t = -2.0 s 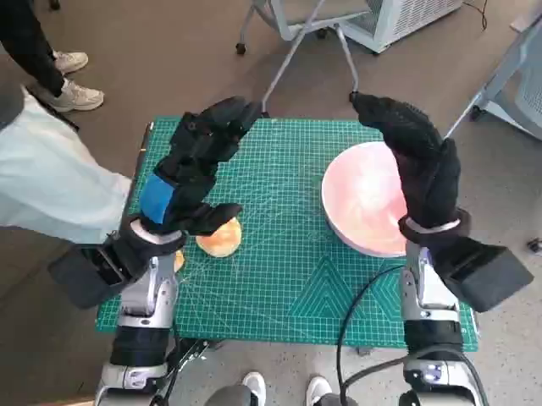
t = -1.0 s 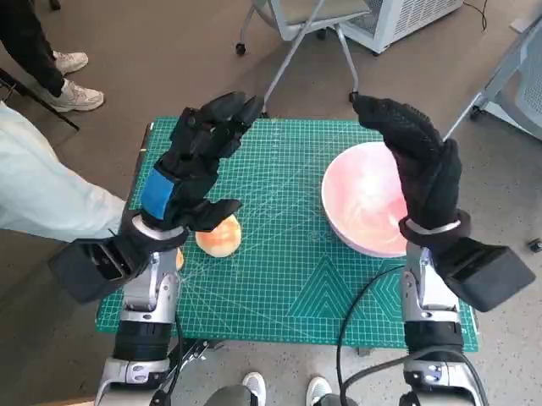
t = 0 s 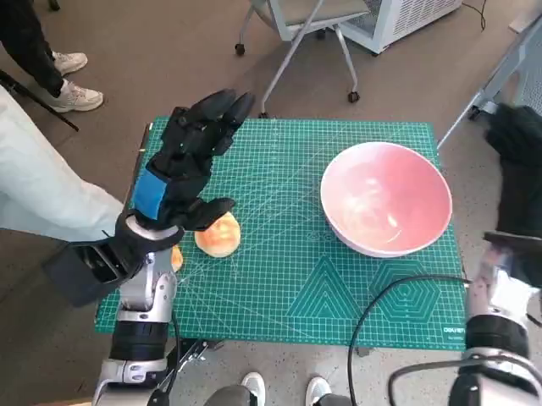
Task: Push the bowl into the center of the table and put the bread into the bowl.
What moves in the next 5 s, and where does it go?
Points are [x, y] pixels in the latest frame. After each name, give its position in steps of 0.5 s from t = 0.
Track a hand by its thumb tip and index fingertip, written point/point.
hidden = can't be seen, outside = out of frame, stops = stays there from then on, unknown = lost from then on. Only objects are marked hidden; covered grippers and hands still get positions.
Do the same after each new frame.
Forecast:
pink bowl: [386, 200] [386, 200] [386, 200] [373, 201] [343, 204] [320, 207] [293, 208] stops
hand on the left: [232, 202]/[252, 96] [231, 201]/[249, 95] [229, 199]/[246, 93] [225, 200]/[241, 94] [218, 202]/[232, 98] [208, 205]/[220, 101] [205, 206]/[216, 100] [206, 208]/[216, 104] [211, 208]/[220, 106] [223, 199]/[233, 95] [237, 200]/[254, 88]
hand on the right: [540, 145]/[500, 108] [540, 172]/[507, 142] [528, 177]/[489, 163] [491, 169]/[451, 159] [455, 154]/[415, 147] [430, 147]/[389, 140] [404, 141]/[363, 135] [420, 126]/[376, 117] [441, 99]/[392, 82] [433, 121]/[354, 93] [426, 131]/[340, 101]

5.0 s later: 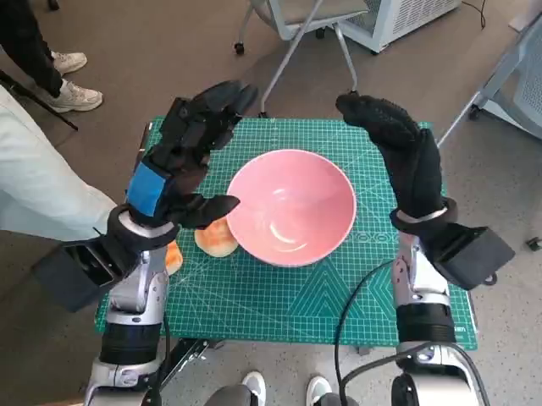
long striped bread: [158, 244] [158, 244] [158, 244] [158, 244] [158, 244] [158, 244] [158, 244] [160, 244] [164, 244] [165, 240] [174, 209]
hand on the left: [237, 200]/[254, 88] [216, 207]/[238, 95] [118, 206]/[135, 107] [91, 233]/[123, 155] [100, 254]/[144, 191] [119, 261]/[172, 208] [138, 261]/[190, 215] [148, 269]/[197, 228] [155, 264]/[195, 234] [155, 257]/[193, 235] [162, 227]/[204, 203]
hand on the right: [426, 131]/[340, 101] [425, 130]/[338, 100] [437, 137]/[350, 101] [435, 137]/[348, 104] [432, 137]/[346, 105] [430, 138]/[345, 108] [433, 141]/[349, 110] [437, 145]/[354, 114] [440, 146]/[357, 114] stops

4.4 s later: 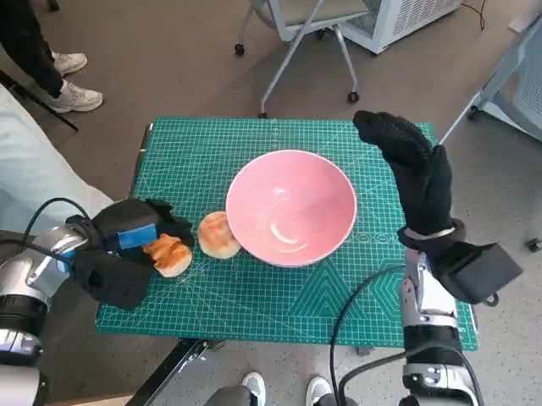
long striped bread: [163, 246] [172, 215] [181, 184] [198, 161] [250, 170] [279, 184] [275, 205] [280, 215] [287, 222] stops
hand on the left: [153, 263]/[191, 242] [161, 233]/[202, 210] [168, 203]/[213, 178] [184, 181]/[232, 155] [233, 188]/[284, 167] [262, 200]/[316, 177] [254, 214]/[311, 176] [222, 215]/[272, 149] [188, 221]/[222, 133] [174, 233]/[184, 144] [185, 244]/[191, 155]
hand on the right: [440, 147]/[357, 115] [441, 147]/[358, 115] [443, 146]/[359, 116] [447, 146]/[362, 116] [457, 151]/[372, 118] [466, 154]/[381, 119] [472, 156]/[386, 119] [468, 156]/[383, 119] [465, 155]/[380, 119] [462, 152]/[376, 118] [459, 151]/[373, 118]

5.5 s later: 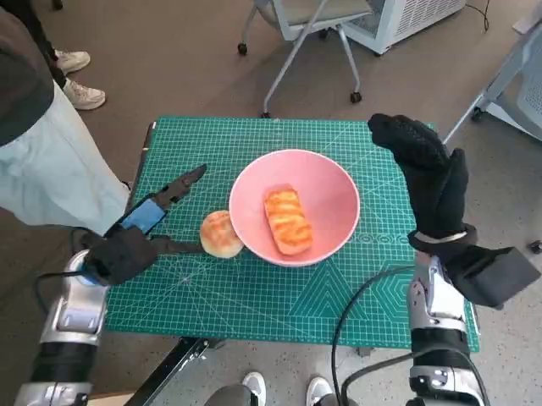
round bread bun: [220, 234] [220, 234] [220, 234] [224, 228] [225, 214] [225, 215] [214, 219] [202, 223] [189, 216] [191, 198] [235, 189]
hand on the left: [204, 248]/[205, 167] [211, 250]/[212, 175] [217, 252]/[219, 182] [221, 244]/[223, 183] [216, 233]/[224, 188] [216, 231]/[226, 199] [203, 235]/[213, 202] [190, 239]/[201, 205] [176, 234]/[187, 199] [175, 220]/[185, 182] [216, 210]/[231, 174]
hand on the right: [458, 151]/[372, 118] [461, 151]/[375, 118] [464, 151]/[379, 117] [468, 149]/[382, 116] [467, 147]/[382, 114] [466, 146]/[380, 113] [464, 147]/[379, 114] stops

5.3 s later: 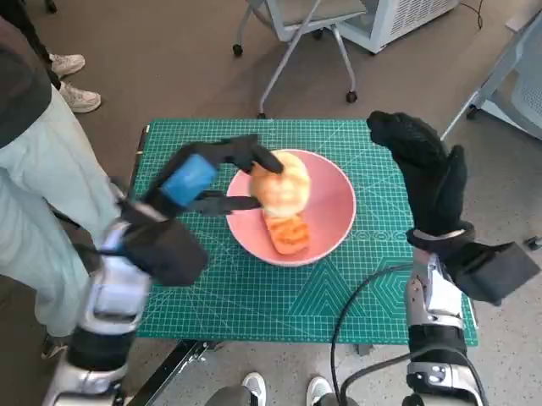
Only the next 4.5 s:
round bread bun: [280, 184] [301, 206] [310, 206] [311, 196] [317, 201] [313, 202] stops
hand on the left: [259, 202]/[280, 169] [282, 220]/[306, 187] [285, 227]/[313, 178] [273, 217]/[300, 136] [250, 167]/[259, 54] [224, 154]/[220, 21] [210, 150]/[202, 5] [212, 159]/[214, 12] [215, 169]/[227, 20] [216, 174]/[235, 25]
hand on the right: [457, 147]/[372, 116] [464, 152]/[377, 119] [473, 151]/[384, 118] [482, 144]/[391, 108] [485, 120]/[387, 83] [486, 90]/[381, 53] [485, 73]/[377, 36] [482, 77]/[374, 40] [479, 81]/[372, 43] [477, 83]/[370, 46]

